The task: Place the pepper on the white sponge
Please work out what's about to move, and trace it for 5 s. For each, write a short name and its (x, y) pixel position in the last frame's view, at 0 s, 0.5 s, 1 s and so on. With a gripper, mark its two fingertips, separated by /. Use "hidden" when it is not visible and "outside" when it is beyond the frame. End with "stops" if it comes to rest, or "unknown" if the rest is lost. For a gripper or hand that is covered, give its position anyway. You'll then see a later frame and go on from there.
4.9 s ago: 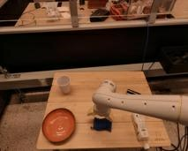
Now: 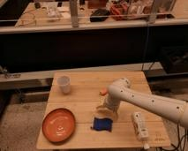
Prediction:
orange carrot-shaped vegetable: (107, 90) (107, 90) (107, 90) (107, 90) (107, 90) (107, 90) (107, 90) (107, 90) (107, 90) (105, 90) (107, 97)
robot's right gripper: (115, 119)/(98, 111) (117, 116)/(99, 108) (132, 112)/(115, 102) (137, 104)/(120, 94) (124, 94)/(108, 84) (112, 85)/(97, 76) (112, 91)/(97, 83) (110, 95)/(96, 87) (107, 97)/(97, 91) (102, 96)/(100, 95) (104, 100)/(103, 100)

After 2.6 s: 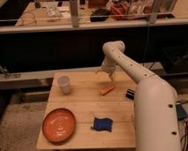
orange carrot-shaped vegetable: (107, 90) (107, 90) (107, 90) (107, 90) (106, 91) (108, 98) (104, 115) (100, 125) (99, 123) stops
robot's right gripper: (112, 85)/(97, 77) (112, 93)/(97, 84) (110, 95)/(96, 87) (106, 96)/(98, 91) (102, 96)/(101, 95) (105, 103)/(104, 102) (102, 121)/(101, 121) (100, 132)/(92, 130) (107, 130)/(87, 126) (108, 129)/(87, 125) (113, 122)/(93, 117)

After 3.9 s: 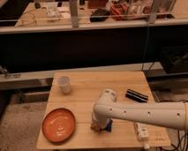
robot's right gripper: (105, 130)/(88, 127) (107, 129)/(87, 126) (113, 123)/(92, 118) (114, 120)/(94, 115) stops

